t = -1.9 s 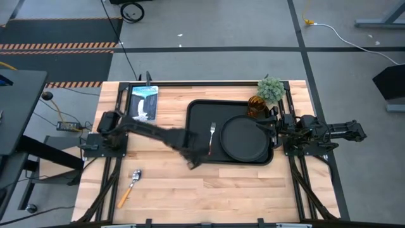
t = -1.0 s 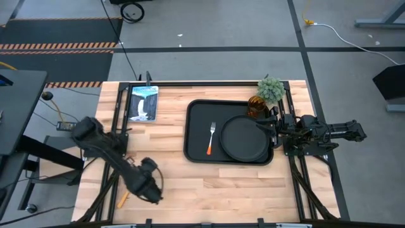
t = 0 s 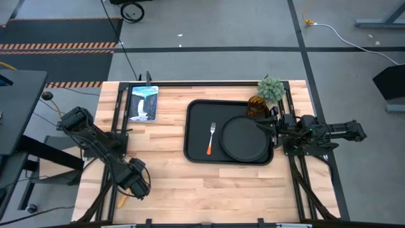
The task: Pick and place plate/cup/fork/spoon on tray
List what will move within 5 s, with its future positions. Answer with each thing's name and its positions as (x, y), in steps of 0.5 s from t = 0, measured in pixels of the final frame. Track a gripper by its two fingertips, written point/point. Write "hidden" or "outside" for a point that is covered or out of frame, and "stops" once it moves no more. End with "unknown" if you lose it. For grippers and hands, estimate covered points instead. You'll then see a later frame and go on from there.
spoon with orange handle: (129, 188) (129, 189) (128, 189) (131, 187) (143, 180) (161, 167) (187, 145) (204, 130) (203, 132) stops
left gripper: (128, 182)/(138, 184) (130, 181)/(136, 183) (132, 181)/(134, 183) (134, 180)/(136, 181) (144, 173)/(147, 174) (161, 160)/(164, 161) (185, 138)/(188, 138) (202, 124)/(205, 124) (203, 126)/(206, 126) (201, 128)/(204, 129) (199, 131)/(204, 132)

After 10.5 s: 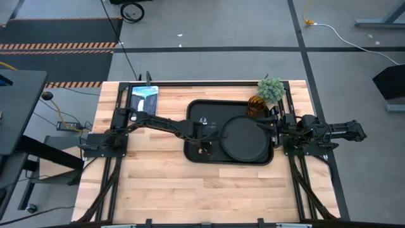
left gripper: (199, 139)/(207, 139) (201, 134)/(208, 134) (202, 129)/(209, 129) (202, 124)/(210, 124) (204, 131)/(212, 130) (210, 142)/(217, 137) (219, 143)/(224, 134) (234, 144)/(235, 134) (230, 142)/(231, 131) (208, 143)/(208, 131) (190, 145)/(190, 135)

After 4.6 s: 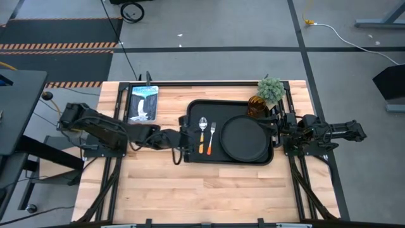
left gripper: (202, 143)/(203, 132) (187, 146)/(187, 136) (171, 146)/(171, 137) (166, 144)/(166, 136) (163, 141)/(163, 133) (162, 134)/(162, 126) (158, 125)/(155, 117) stops

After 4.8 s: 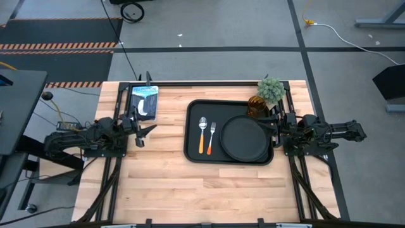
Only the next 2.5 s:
right gripper: (257, 124)/(257, 120) (255, 126)/(255, 122) (253, 128)/(253, 125) stops

